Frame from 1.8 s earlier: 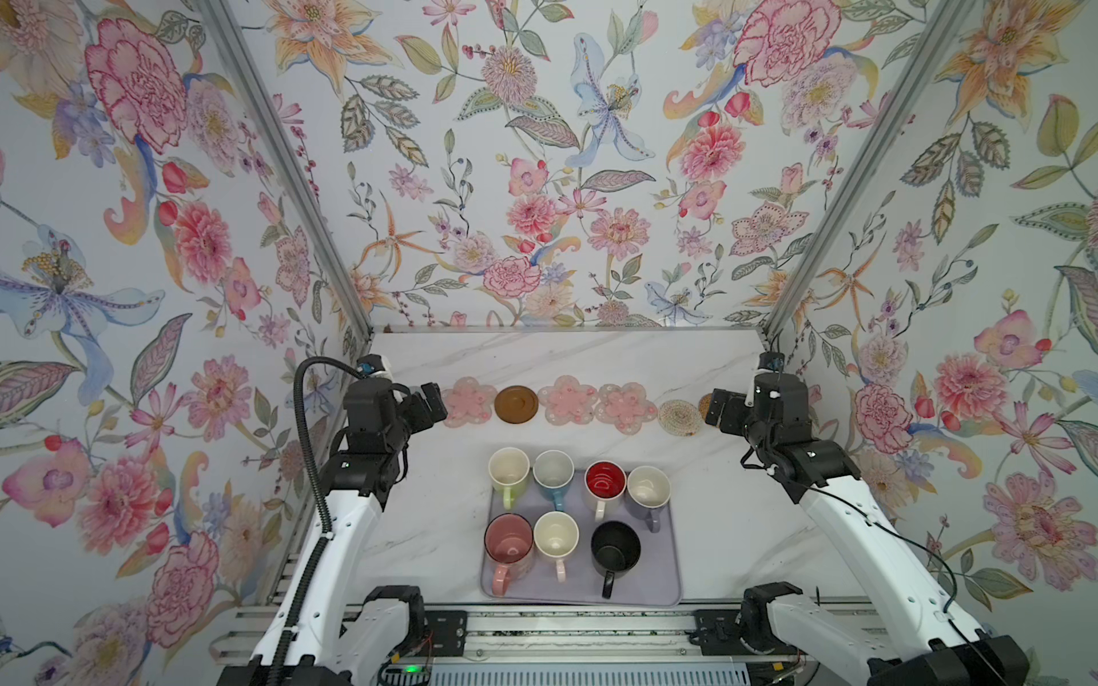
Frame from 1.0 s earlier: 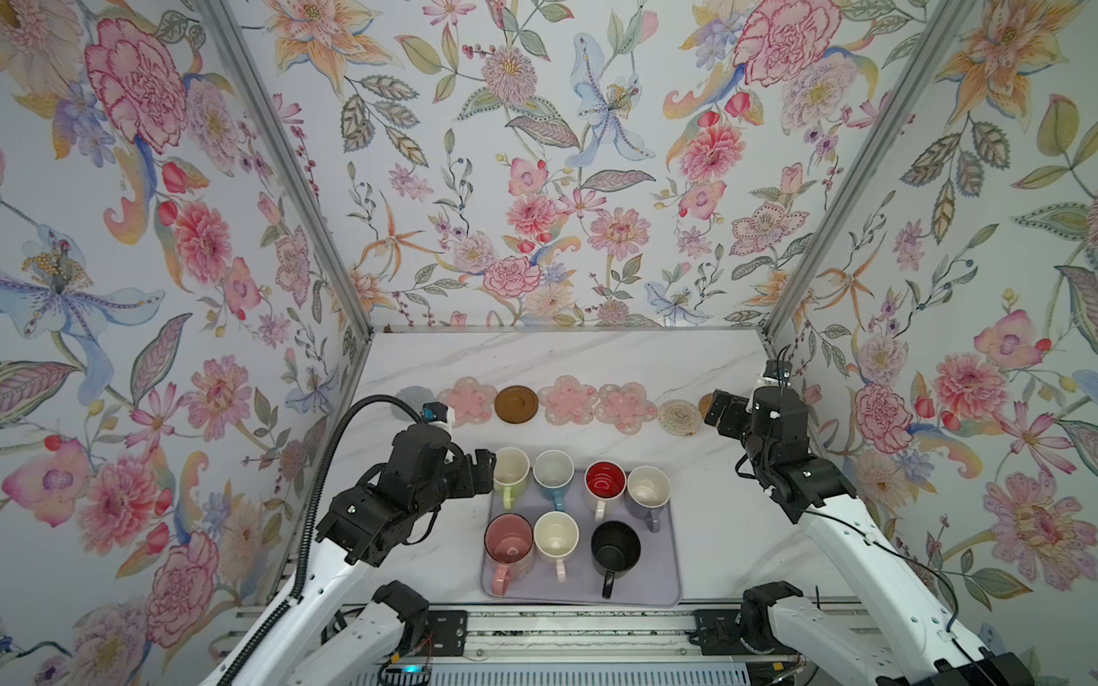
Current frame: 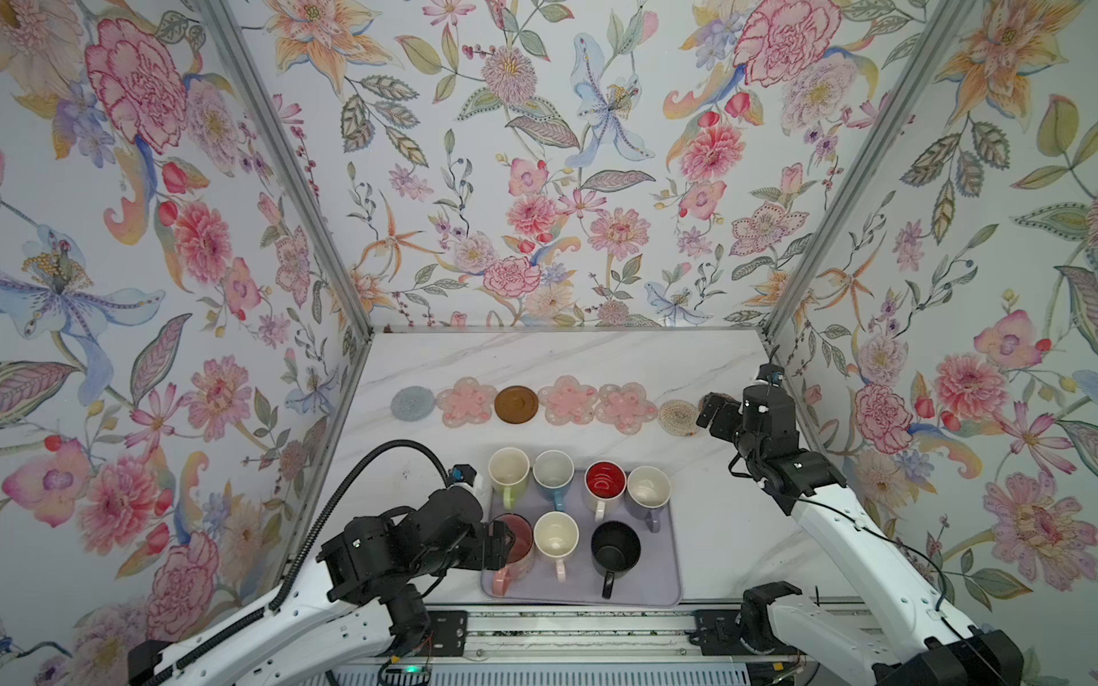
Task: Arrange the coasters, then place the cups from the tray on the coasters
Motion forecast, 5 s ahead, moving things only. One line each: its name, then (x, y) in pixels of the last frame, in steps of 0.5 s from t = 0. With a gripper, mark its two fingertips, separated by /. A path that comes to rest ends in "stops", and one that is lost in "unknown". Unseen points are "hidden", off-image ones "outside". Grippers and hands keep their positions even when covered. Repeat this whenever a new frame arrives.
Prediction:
pink mug: (508, 549) (508, 549) (508, 549) (508, 549) (506, 547) (501, 544) (479, 535) (456, 489) (435, 441) (417, 391) (401, 376)
left gripper: (486, 530)/(511, 530) (490, 555)/(517, 555) (491, 572)/(518, 572) (491, 577)/(511, 577) (494, 578)/(506, 578) (489, 576)/(501, 576) (468, 568)/(480, 568) (452, 521)/(464, 521) (436, 471)/(448, 471) (422, 413)/(432, 413) (408, 393)/(419, 393)

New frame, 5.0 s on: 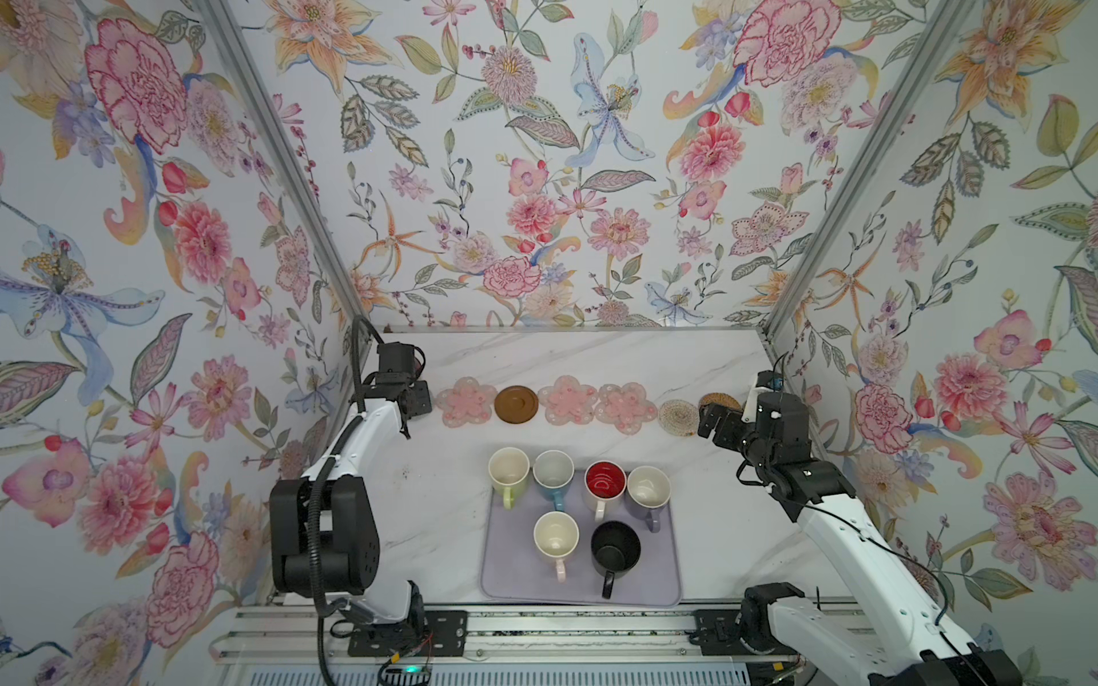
left gripper: (408, 393)/(419, 393) (410, 389)/(420, 389) (408, 393)/(419, 393) (409, 395)/(420, 395) (410, 396)/(420, 396) (407, 394)/(423, 393) (403, 387)/(428, 383) (402, 371)/(427, 366) (393, 381)/(418, 376) (393, 392)/(417, 387) (404, 401)/(429, 396)
right gripper: (707, 405)/(733, 410) (709, 405)/(734, 410) (709, 405)/(734, 410) (709, 405)/(734, 410) (709, 405)/(734, 410) (709, 405)/(734, 410) (709, 405)/(735, 410) (709, 407)/(734, 412) (701, 420)/(726, 425) (684, 444)/(708, 449) (656, 484)/(680, 487)

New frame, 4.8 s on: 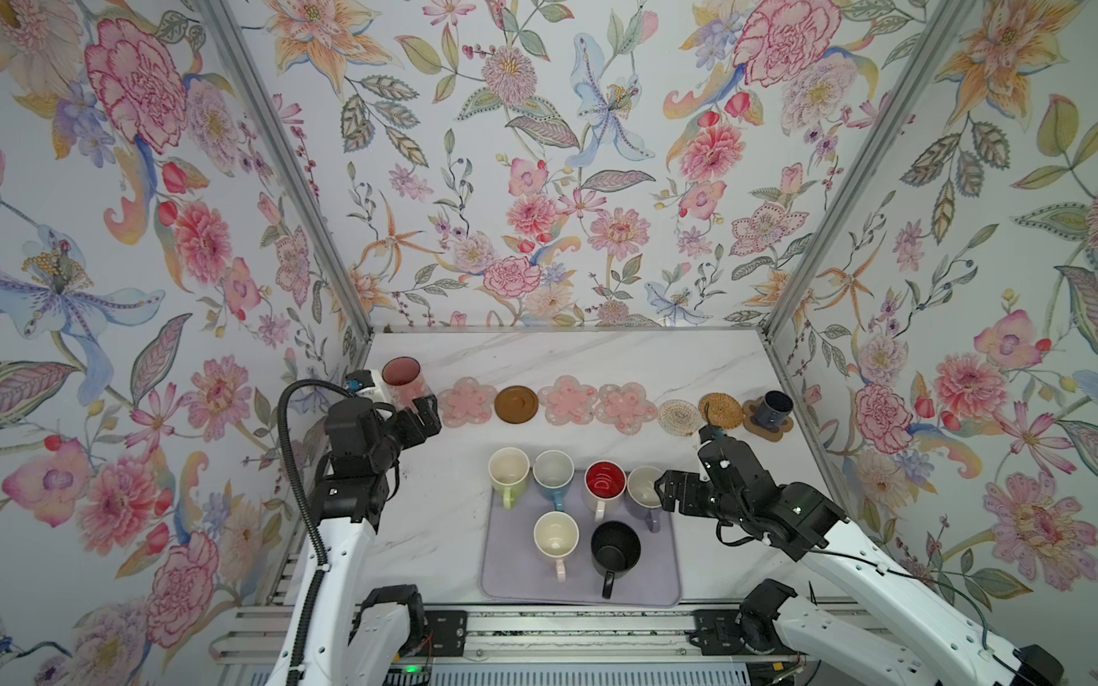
lavender mug: (648, 494) (648, 494) (648, 494) (648, 494) (648, 494) (648, 494) (660, 484) (698, 459) (733, 424) (733, 400) (729, 396)
right gripper: (659, 477)/(683, 480) (652, 498)/(675, 501) (647, 514)/(670, 518) (646, 517)/(668, 520) (644, 518)/(664, 520) (646, 520)/(660, 520) (659, 512)/(669, 512) (691, 485)/(702, 486) (720, 445)/(730, 447) (720, 417)/(730, 418) (715, 410)/(726, 412)

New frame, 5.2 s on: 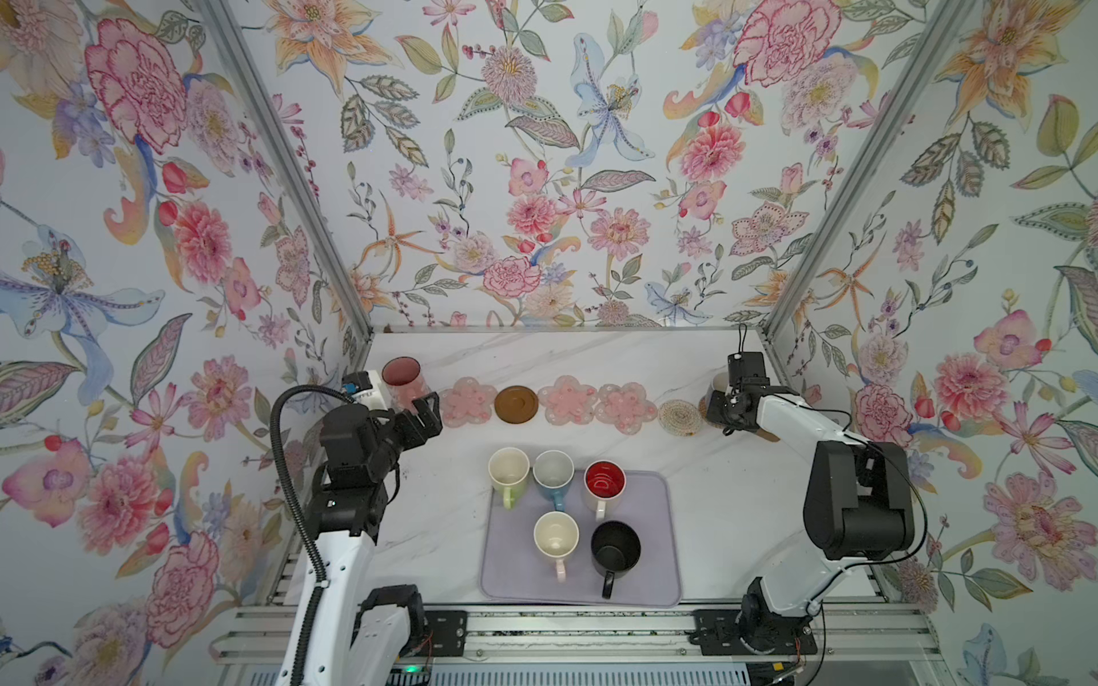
left gripper: (407, 398)/(432, 393) (407, 398)/(432, 393) (407, 398)/(432, 393) (407, 398)/(432, 393) (408, 403)/(434, 397) (426, 419)/(452, 415) (475, 456)/(501, 456) (496, 492)/(522, 492) stops
right gripper: (714, 410)/(724, 412) (714, 412)/(724, 413) (712, 413)/(724, 415) (711, 399)/(733, 404) (721, 403)/(745, 408) (727, 409)/(751, 414) (722, 410)/(746, 415) stops

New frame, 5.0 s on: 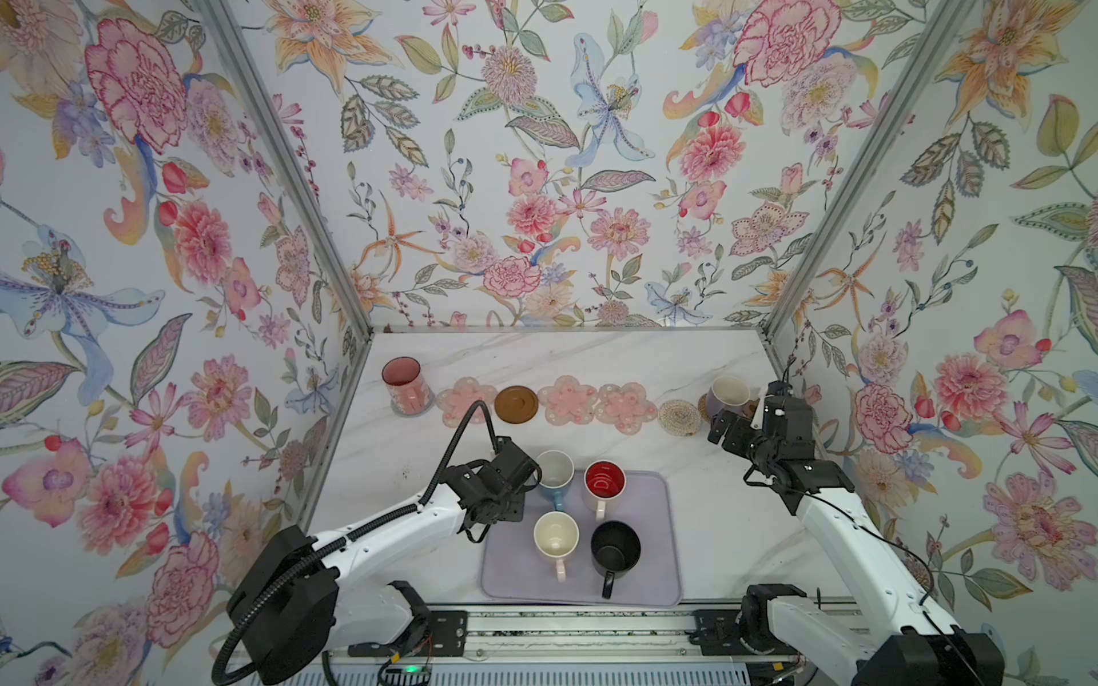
light green mug: (510, 473) (510, 473) (510, 472) (500, 468) (481, 442) (463, 398) stops
left gripper: (501, 497)/(516, 497) (503, 497)/(513, 497) (502, 497)/(512, 497) (493, 493)/(503, 493) (477, 466)/(487, 466) (463, 418)/(473, 418) (459, 405)/(470, 405) stops

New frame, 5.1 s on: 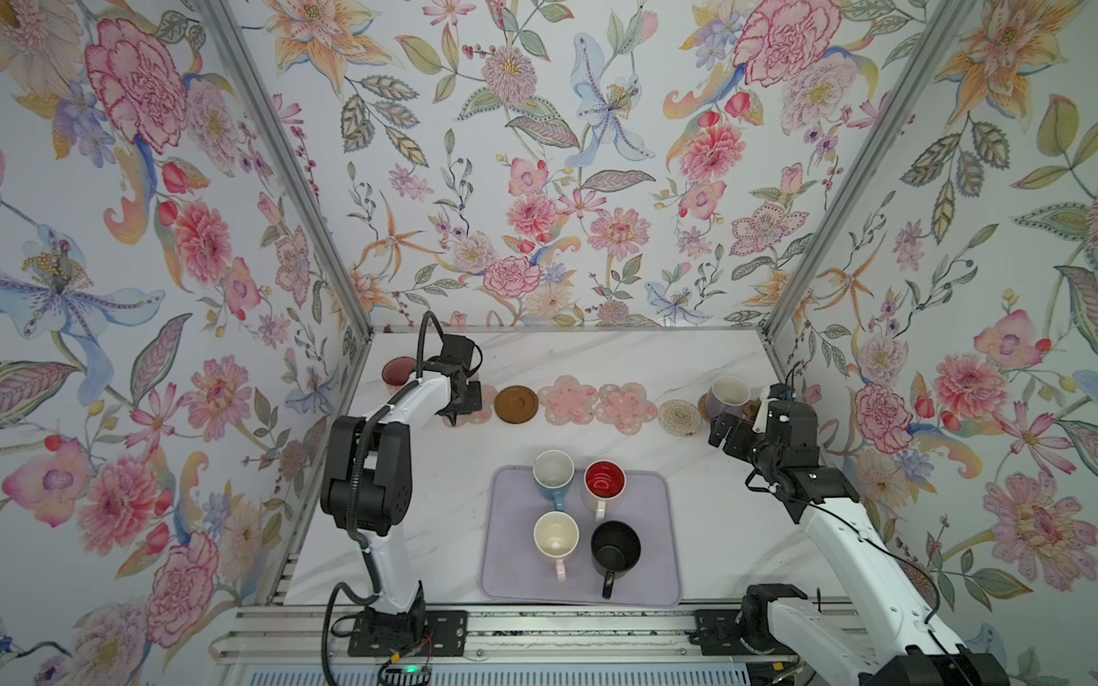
left gripper: (460, 403)/(470, 403) (458, 403)/(474, 403) (456, 393)/(481, 389) (439, 420)/(463, 416) (432, 428)/(456, 425) stops
right gripper: (717, 413)/(741, 418) (717, 413)/(741, 418) (717, 413)/(741, 418) (717, 413)/(741, 418) (706, 423)/(731, 428) (665, 455)/(689, 460) (636, 493)/(660, 497) (613, 539)/(637, 542) (604, 572)/(628, 576) (594, 587)/(620, 589) (598, 588)/(615, 589)

